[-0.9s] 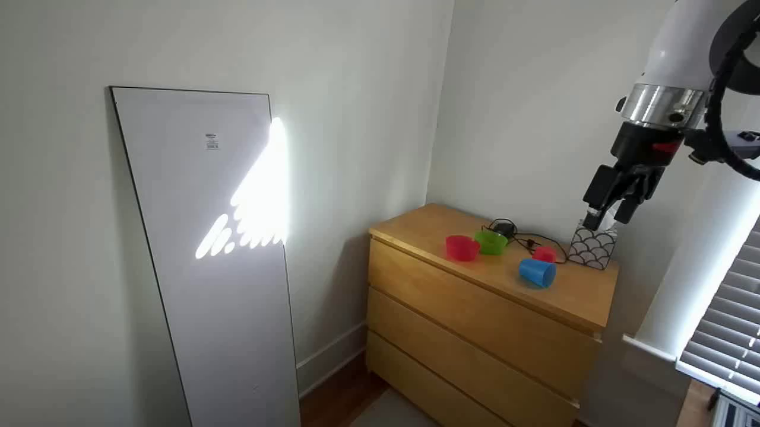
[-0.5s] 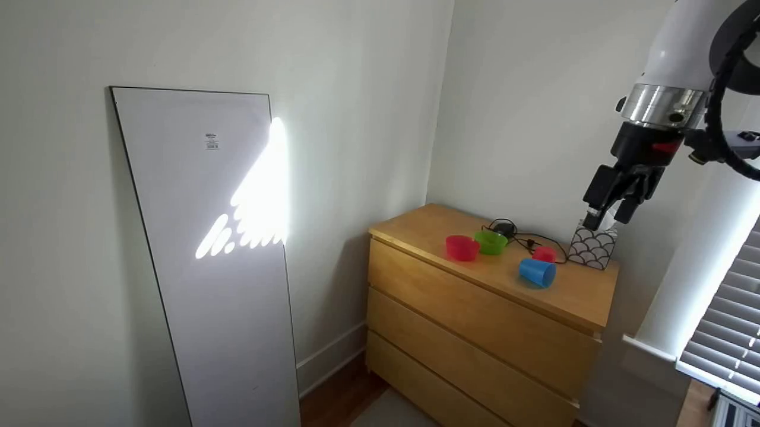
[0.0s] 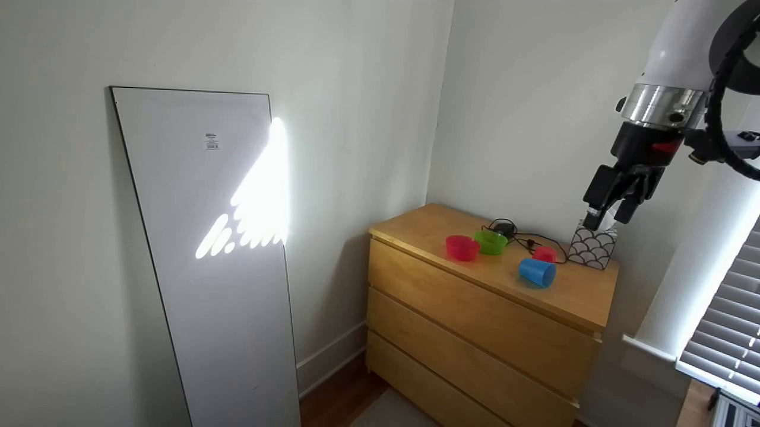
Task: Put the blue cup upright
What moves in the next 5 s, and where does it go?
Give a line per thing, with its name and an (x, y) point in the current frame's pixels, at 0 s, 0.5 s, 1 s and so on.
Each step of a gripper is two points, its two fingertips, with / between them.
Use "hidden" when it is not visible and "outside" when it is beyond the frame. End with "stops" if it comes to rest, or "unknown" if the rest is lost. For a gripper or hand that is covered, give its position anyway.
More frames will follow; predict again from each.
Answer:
blue plastic cup: (537, 273) (537, 273) (537, 273) (537, 273) (537, 273) (536, 273) (538, 270) (544, 266) (554, 264) (570, 264) (585, 264)
gripper: (617, 221)/(589, 228) (619, 231)/(584, 225) (598, 244)/(564, 231) (582, 275)/(548, 263) (572, 275)/(540, 265) (554, 272)/(524, 262) (544, 282)/(521, 275) (536, 273)/(530, 271) (548, 263)/(546, 263) (583, 271)/(581, 271) (584, 265)/(581, 265)

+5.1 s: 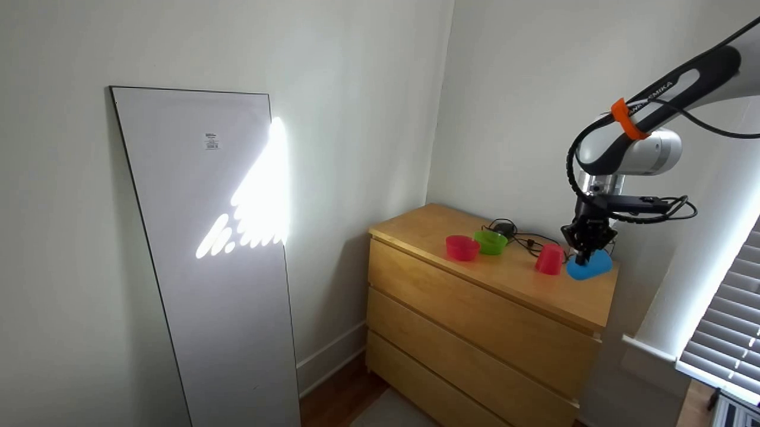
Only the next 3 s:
blue plastic cup: (589, 264) (587, 258) (566, 256) (541, 258) (531, 260) (527, 263) (525, 264)
gripper: (583, 264)/(581, 264) (591, 257)/(589, 258) (564, 253)/(562, 253) (533, 255)/(531, 255) (526, 257)/(524, 257) (533, 253)/(516, 252) (554, 228)/(530, 230)

